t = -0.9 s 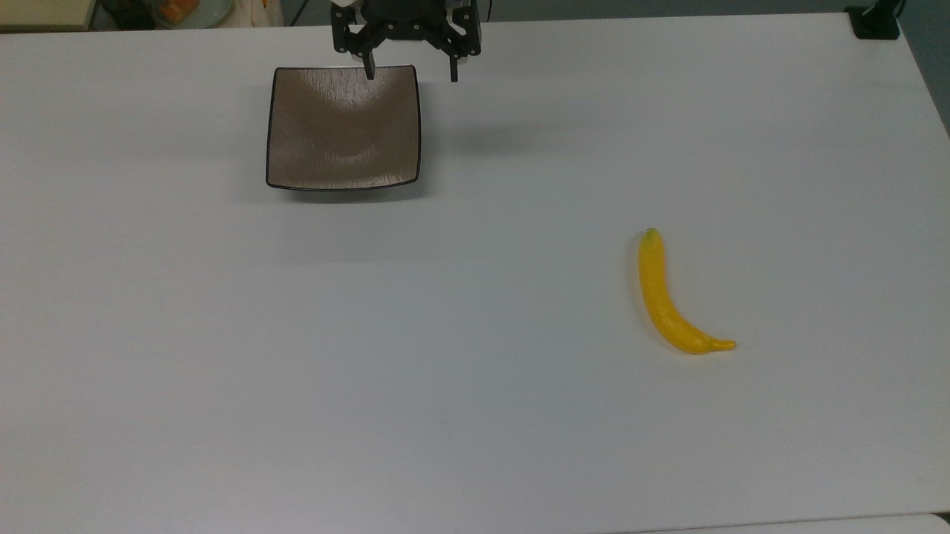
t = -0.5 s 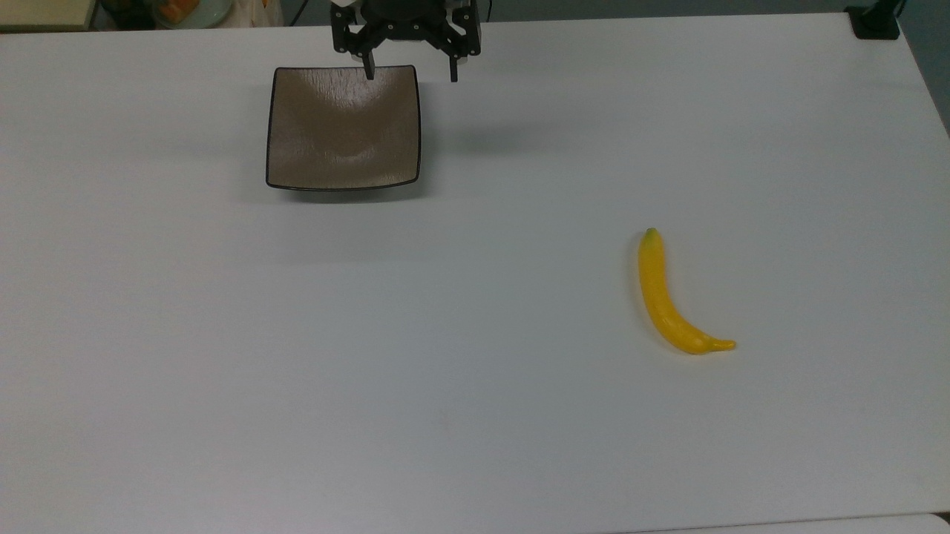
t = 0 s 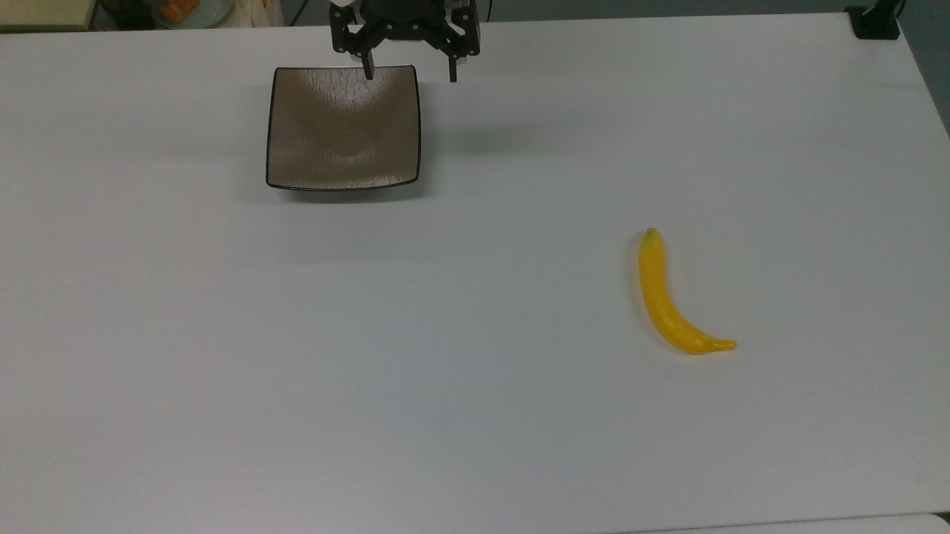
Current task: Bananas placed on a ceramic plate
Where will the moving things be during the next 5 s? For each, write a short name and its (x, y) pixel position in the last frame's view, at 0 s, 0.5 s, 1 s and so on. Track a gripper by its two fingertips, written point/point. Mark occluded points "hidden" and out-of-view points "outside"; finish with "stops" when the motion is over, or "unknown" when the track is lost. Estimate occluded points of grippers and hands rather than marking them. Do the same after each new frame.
yellow banana: (668, 309) (668, 309) (668, 309) (668, 309) (668, 309) (668, 309) (662, 311) (641, 308) (596, 258) (513, 199) (415, 108)
gripper: (372, 73)/(451, 76) (376, 73)/(455, 77) (453, 134)/(529, 141) (547, 197)/(621, 202) (603, 250)/(674, 250) (606, 283)/(670, 284) (629, 294)/(652, 294) (618, 298)/(640, 299) (571, 243)/(594, 240) (481, 183)/(504, 180) (376, 90)/(398, 83)

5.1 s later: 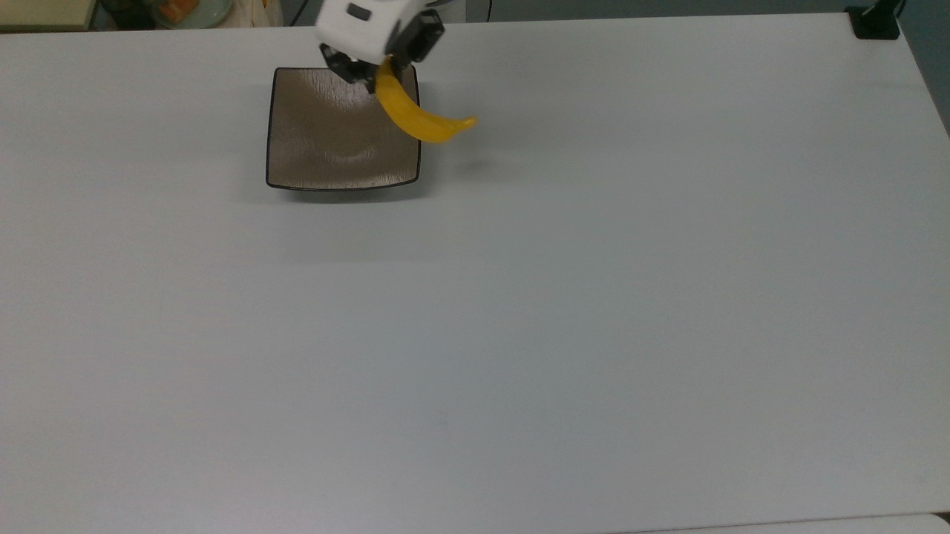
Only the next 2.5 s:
yellow banana: (404, 98) (371, 113) (352, 129) (349, 135) stops
gripper: (366, 85)/(389, 78) (313, 70)/(339, 61) (305, 77)/(372, 54) (346, 72)/(420, 60) (381, 88)/(461, 86) (376, 90)/(454, 90)

